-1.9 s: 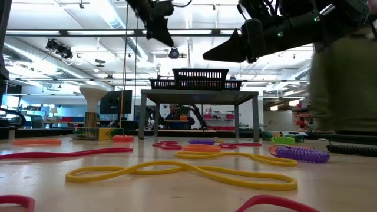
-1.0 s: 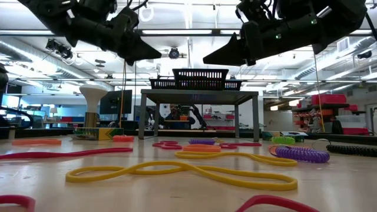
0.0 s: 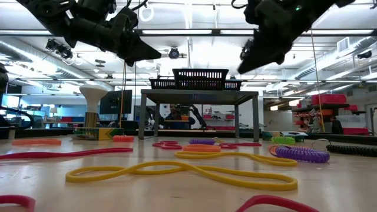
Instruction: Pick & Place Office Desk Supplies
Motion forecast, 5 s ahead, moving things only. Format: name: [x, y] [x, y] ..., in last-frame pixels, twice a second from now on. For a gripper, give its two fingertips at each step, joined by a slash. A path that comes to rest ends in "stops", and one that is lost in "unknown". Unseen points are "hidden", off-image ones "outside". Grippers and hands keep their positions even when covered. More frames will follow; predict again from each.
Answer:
black spiral coil keychain: [355, 150] [355, 150] [355, 150] [355, 150] [356, 150] [357, 150] [357, 151] [318, 111] [268, 61] [225, 36] [213, 69]
robot's right gripper: [240, 72]/[240, 73] [304, 99]/[305, 101] [346, 138]/[353, 141] [347, 148]/[350, 149] [324, 116]/[324, 116] [321, 95]/[320, 98] [345, 151]/[334, 146] [334, 148]/[333, 148] [268, 61]/[268, 61] [220, 30]/[221, 30] [208, 77]/[208, 77]

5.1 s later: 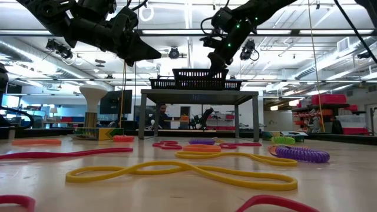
yellow Crayola crayon box: [284, 137] [284, 137] [284, 137] [284, 137] [284, 137] [284, 137] [283, 137] [280, 133] [278, 129] [277, 122] [280, 110]
robot's right gripper: [208, 79]/[208, 79] [207, 76]/[210, 74] [219, 57]/[219, 57] [254, 65]/[254, 65] [281, 107]/[281, 107] [293, 127]/[293, 122] [294, 137]/[291, 124] [286, 131]/[285, 128] [281, 124]/[281, 124] [277, 105]/[277, 105] [280, 85]/[280, 85]

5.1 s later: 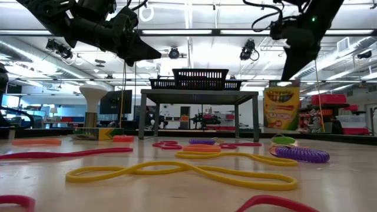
yellow Crayola crayon box: [282, 107] [306, 104] [291, 111] [293, 118] [289, 118] [287, 119] [288, 120] [288, 119] [283, 115] [278, 111] [256, 76]
robot's right gripper: [284, 81]/[284, 81] [300, 75]/[300, 75] [289, 80]/[289, 80] [288, 85]/[288, 85] [288, 87]/[288, 87] [286, 91]/[286, 91] [285, 92]/[286, 94] [278, 84]/[283, 91] [289, 106]/[296, 110] [283, 102]/[287, 105] [247, 44]/[252, 49]

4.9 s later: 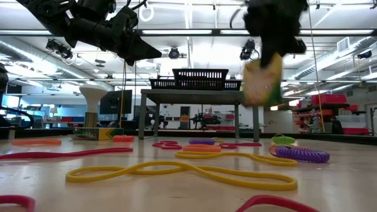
yellow Crayola crayon box: [262, 81] [229, 56] [211, 49] [216, 64] [217, 70] [216, 71] stops
robot's right gripper: [260, 64]/[265, 69] [213, 16]/[218, 21] [211, 44]/[217, 47] [215, 59]/[220, 61] [215, 65]/[221, 65] [213, 68]/[221, 69] [210, 67]/[223, 69] [208, 64]/[224, 67] [219, 42]/[233, 46] [242, 60]/[242, 60] [228, 81]/[228, 81]

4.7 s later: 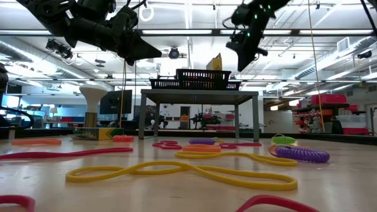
orange rubber band: [37, 142] [37, 142] [37, 142] [37, 142] [37, 142] [37, 142] [37, 142] [37, 143] [35, 143] [41, 140] [76, 115]
robot's left gripper: [162, 54]/[162, 54] [162, 54]/[162, 54] [162, 54]/[162, 54] [165, 42]/[165, 42] [166, 49]/[166, 49] [101, 96]/[101, 94] [46, 136]/[44, 137] [46, 144]/[43, 143] [48, 138]/[44, 135] [33, 148]/[28, 149] [80, 100]/[80, 100]
robot's right gripper: [238, 72]/[238, 72] [226, 80]/[226, 80] [230, 56]/[230, 56] [253, 52]/[253, 52] [262, 62]/[262, 62] [262, 63]/[262, 63] [263, 65]/[262, 66] stops

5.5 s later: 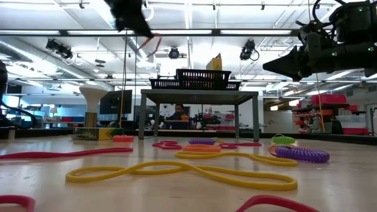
orange rubber band: [148, 46] [168, 62] hidden hidden hidden hidden hidden hidden hidden hidden hidden
robot's left gripper: [154, 37]/[154, 37] [171, 54]/[171, 54] [173, 78]/[174, 78] [169, 69]/[172, 70] [169, 48]/[169, 48] [158, 68]/[157, 67] [151, 76]/[151, 75] [154, 75]/[154, 74] stops
robot's right gripper: [262, 67]/[262, 67] [262, 66]/[262, 67] [262, 66]/[262, 67] [262, 66]/[262, 67] [262, 66]/[262, 67] [262, 63]/[262, 63] [265, 53]/[265, 53] [253, 46]/[253, 46] [242, 57]/[243, 57] [238, 65]/[238, 65] [267, 92]/[263, 93]

